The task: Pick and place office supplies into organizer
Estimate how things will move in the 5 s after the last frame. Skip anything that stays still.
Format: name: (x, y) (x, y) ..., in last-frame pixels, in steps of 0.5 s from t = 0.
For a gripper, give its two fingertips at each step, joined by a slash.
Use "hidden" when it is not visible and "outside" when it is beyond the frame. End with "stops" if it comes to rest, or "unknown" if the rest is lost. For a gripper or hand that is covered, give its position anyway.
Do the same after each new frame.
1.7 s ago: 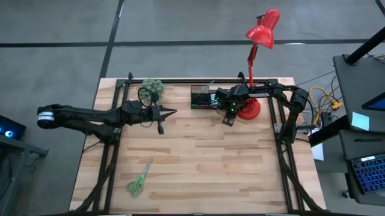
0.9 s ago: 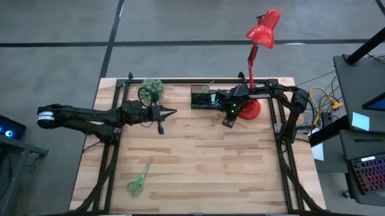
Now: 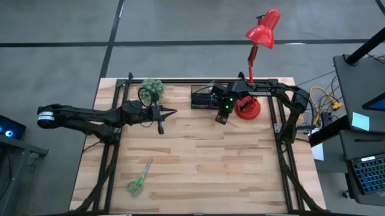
yellow pencil: (218, 111) (206, 106) (200, 99) (196, 89) (194, 80) (193, 78) (194, 80) (195, 84) (196, 90) stops
robot's right gripper: (222, 119)/(222, 119) (210, 110)/(210, 110) (201, 101)/(201, 101) (195, 90)/(195, 90) (195, 81)/(195, 81) (194, 79)/(194, 79) (194, 82)/(194, 82) (197, 84)/(197, 84) (197, 86)/(197, 84) (198, 86)/(199, 84) (204, 95)/(204, 93)

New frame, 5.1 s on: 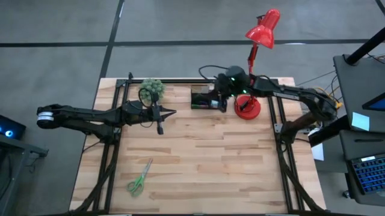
robot's left gripper: (175, 110)/(175, 110) (175, 110)/(175, 110) (175, 110)/(175, 110) (175, 122)/(175, 122) (170, 148)/(169, 149) (167, 164)/(167, 168) (152, 189)/(156, 191) (129, 191)/(136, 194) (134, 185)/(138, 189) (140, 191)/(146, 195) (138, 194)/(143, 200)
robot's right gripper: (206, 97)/(206, 95) (221, 104)/(221, 102) (237, 99)/(237, 97) stops

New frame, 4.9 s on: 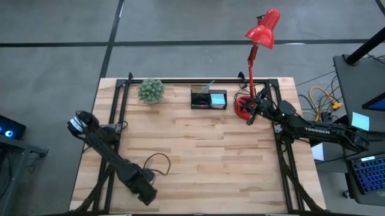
robot's left gripper: (139, 195)/(143, 201) (134, 189)/(139, 194) (132, 191)/(136, 197) (133, 191)/(133, 197) (130, 188)/(129, 194) (129, 190)/(127, 196) (131, 191)/(129, 196) (131, 189)/(128, 195) (133, 189)/(130, 194) (139, 195)/(137, 201) (143, 194)/(144, 200)

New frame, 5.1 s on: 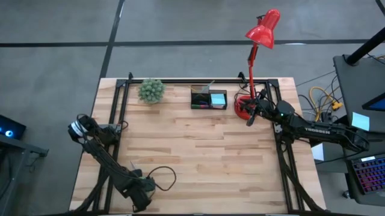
green-handled scissors: (142, 181) (142, 181) (142, 181) (143, 180) (143, 178) (143, 176) (145, 176) (156, 163) (171, 151) (182, 136) (192, 116)
robot's left gripper: (144, 194)/(144, 199) (144, 192)/(145, 197) (144, 191)/(145, 196) (144, 193)/(144, 193) (143, 194)/(143, 194) (142, 193)/(142, 193) (144, 192)/(144, 192) (156, 179)/(156, 179) (169, 166)/(169, 166) (179, 150)/(179, 150) (191, 127)/(191, 127)

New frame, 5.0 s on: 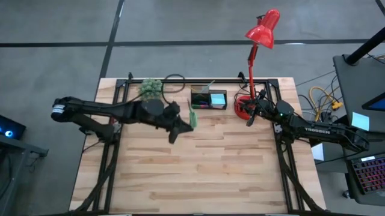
green-handled scissors: (192, 116) (199, 106) (204, 98) (206, 94) (205, 90) (203, 90) (202, 89) (202, 89) (202, 90) stops
robot's left gripper: (191, 127)/(191, 127) (198, 117)/(198, 117) (202, 102)/(202, 102) (209, 99)/(209, 99) (206, 92)/(206, 92) (205, 91)/(205, 91) (203, 88)/(203, 88) (203, 88)/(203, 88) (207, 90)/(207, 90) stops

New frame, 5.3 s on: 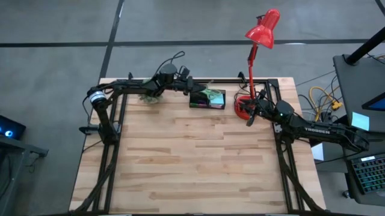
robot's left gripper: (204, 88)/(205, 86) (203, 85)/(204, 85) (204, 85)/(204, 87) (210, 97)/(210, 104) (209, 102)/(209, 109) (211, 101)/(210, 106) (210, 96)/(210, 101) (210, 94)/(210, 99) (209, 93)/(210, 96) (211, 93)/(211, 93) (210, 89)/(211, 89)

